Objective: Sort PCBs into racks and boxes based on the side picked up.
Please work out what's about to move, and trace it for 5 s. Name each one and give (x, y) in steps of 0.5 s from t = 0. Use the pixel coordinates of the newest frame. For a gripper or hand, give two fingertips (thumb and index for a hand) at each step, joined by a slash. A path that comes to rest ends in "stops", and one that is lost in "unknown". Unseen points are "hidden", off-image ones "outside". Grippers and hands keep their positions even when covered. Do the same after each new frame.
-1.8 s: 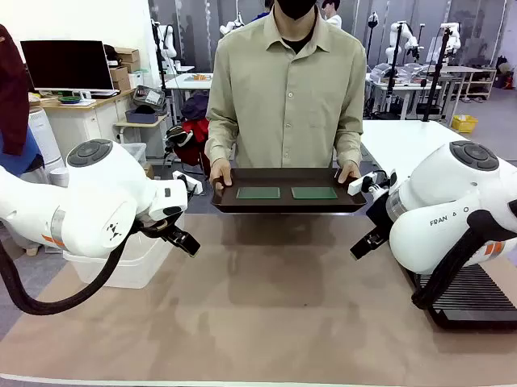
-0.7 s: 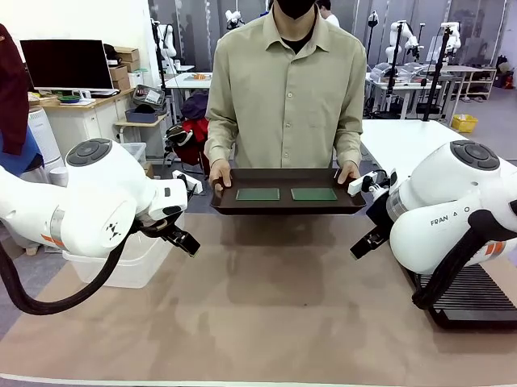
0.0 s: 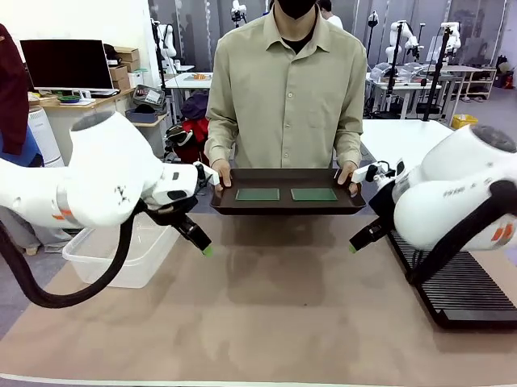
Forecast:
robot's left gripper: (208, 253)/(188, 235) (194, 233)/(182, 217) (181, 211)/(169, 197) (184, 214)/(173, 200) (176, 186)/(173, 173) (169, 162)/(163, 142) (170, 158)/(160, 139) (173, 152)/(161, 135) (173, 145)/(158, 129) (171, 140)/(156, 124) (171, 140)/(156, 124)
robot's right gripper: (377, 235)/(352, 250) (401, 228)/(378, 237) (421, 201)/(402, 209) (420, 205)/(401, 214) (439, 166)/(426, 176) (453, 137)/(441, 147) (457, 131)/(444, 141) (458, 129)/(444, 138) (463, 119)/(448, 124) (466, 109)/(449, 113) (468, 110)/(450, 113)

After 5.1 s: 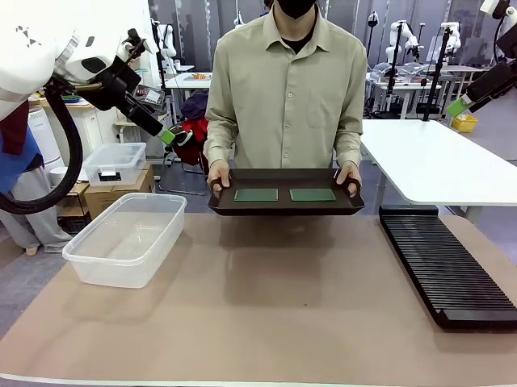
green circuit board: (313, 194) (311, 193) (309, 189) (307, 168) (332, 128) (349, 114) (351, 126) (355, 134) (361, 137) (365, 136) (366, 137)
green circuit board: (256, 194) (255, 192) (252, 189) (253, 188) (244, 186) (235, 186) (231, 187) (231, 189) (236, 192) (239, 192) (241, 190)
dark brown tray: (286, 192) (284, 189) (280, 187) (281, 186) (272, 182) (263, 181) (259, 184) (258, 187) (264, 190) (268, 189) (269, 187)
hand on the left: (226, 186)/(217, 191) (226, 183)/(217, 188) (225, 181)/(215, 185) (224, 180)/(214, 185) (216, 179)/(206, 184) (208, 179)/(198, 184) (204, 180)/(194, 184) (204, 181)/(193, 185) (209, 182)/(198, 186) (211, 183)/(201, 187) (213, 181)/(203, 185)
hand on the right: (338, 183)/(351, 191) (323, 171)/(338, 177) (313, 181)/(308, 187) (312, 159)/(311, 165) (336, 120)/(327, 131) (352, 108)/(344, 120) (353, 121)/(356, 131) (355, 130)/(366, 138) (360, 131)/(373, 139) stops
robot's right gripper: (468, 110)/(450, 113) (468, 110)/(450, 113) (468, 110)/(450, 113) (468, 110)/(450, 113) (468, 110)/(450, 113) (468, 110)/(450, 113) (468, 110)/(450, 113) (468, 110)/(450, 113) (468, 110)/(450, 113) (468, 110)/(450, 113) (453, 127)/(439, 112)

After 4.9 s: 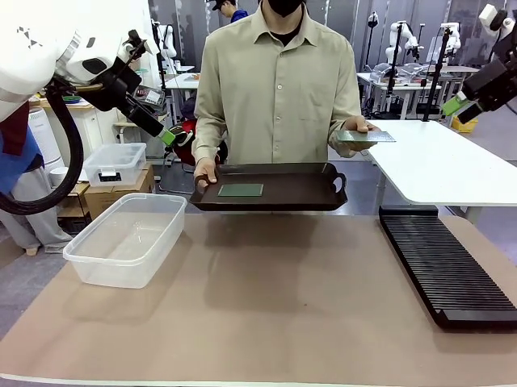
hand on the right: (364, 131)/(376, 139) (363, 133)/(376, 140) (364, 134)/(377, 141) (365, 134)/(378, 141) (366, 135)/(379, 141) (366, 134)/(378, 141) (366, 134)/(377, 140) (367, 133)/(377, 140) (369, 133)/(379, 139) (369, 132)/(380, 139) (373, 127)/(380, 150)
robot's right gripper: (458, 122)/(443, 112) (436, 141)/(425, 113) (414, 153)/(406, 121) (413, 153)/(405, 121) (395, 151)/(393, 117) (383, 141)/(384, 125) (380, 143)/(382, 127) (382, 137)/(382, 136) stops

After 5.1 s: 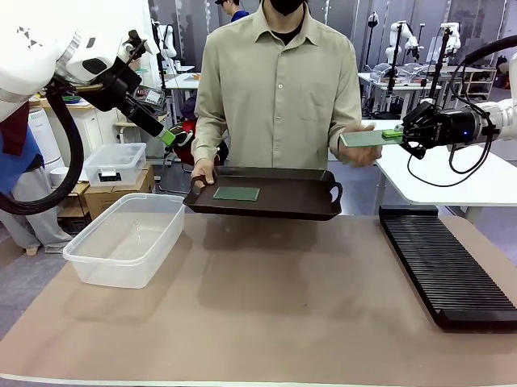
green circuit board: (372, 138) (372, 138) (372, 138) (389, 136) (406, 135) (426, 138) (432, 143) (442, 161) (449, 174) (444, 175) (437, 183)
green circuit board: (237, 193) (229, 193) (234, 186) (239, 187) (244, 187) (247, 187) stops
dark brown tray: (263, 193) (257, 189) (263, 184) (268, 184) (273, 185) (276, 186) stops
hand on the left: (211, 183)/(200, 186) (200, 185)/(188, 189) (205, 178)/(195, 182) (210, 178)/(200, 182) (215, 178)/(205, 182) (219, 179)/(209, 183) stops
hand on the right: (374, 126)/(380, 153) (322, 174)/(327, 187) (328, 168)/(333, 183) (331, 170)/(337, 184) (335, 171)/(342, 186) stops
robot's right gripper: (384, 137)/(384, 136) (384, 137)/(384, 136) (384, 137)/(384, 136) (387, 136)/(387, 135) (414, 131)/(414, 130) (442, 136)/(442, 136) (446, 139)/(446, 139) (450, 153)/(451, 153) (464, 171)/(465, 171) (451, 174)/(451, 174) (449, 177)/(449, 177)

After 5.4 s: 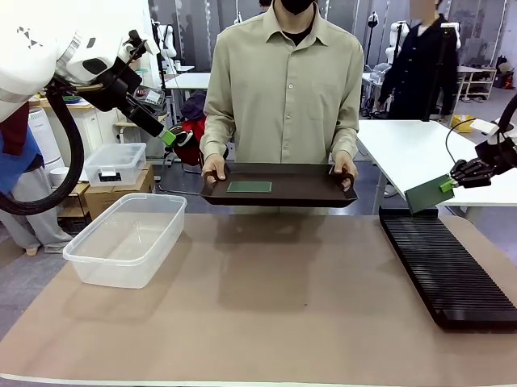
green circuit board: (430, 193) (428, 200) (427, 207) (425, 212) (421, 214) (420, 217) (418, 217) (416, 218) (414, 221) stops
robot's right gripper: (441, 188)/(441, 189) (440, 200)/(441, 201) (438, 207)/(439, 207) (434, 207)/(434, 208) (431, 210)/(431, 210) (430, 212)/(431, 212) (429, 213)/(430, 213) (424, 214)/(425, 215) (423, 213)/(427, 216) (422, 210)/(436, 219) (426, 198)/(444, 211)

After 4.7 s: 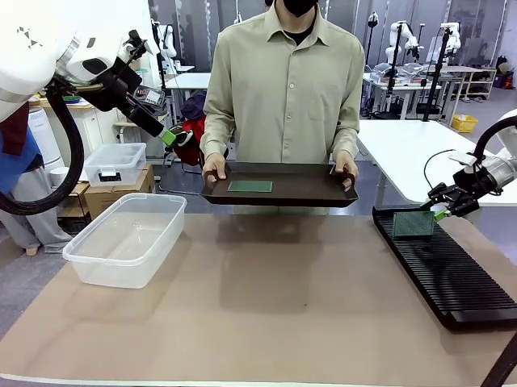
robot's right gripper: (422, 206)/(440, 218) (430, 193)/(449, 206) (434, 184)/(452, 198) (433, 186)/(451, 200) (434, 178)/(453, 191) (448, 140)/(459, 147) (460, 127)/(467, 129) (470, 125)/(478, 132) (469, 129)/(477, 135) (474, 118)/(480, 123) (475, 107)/(480, 111)

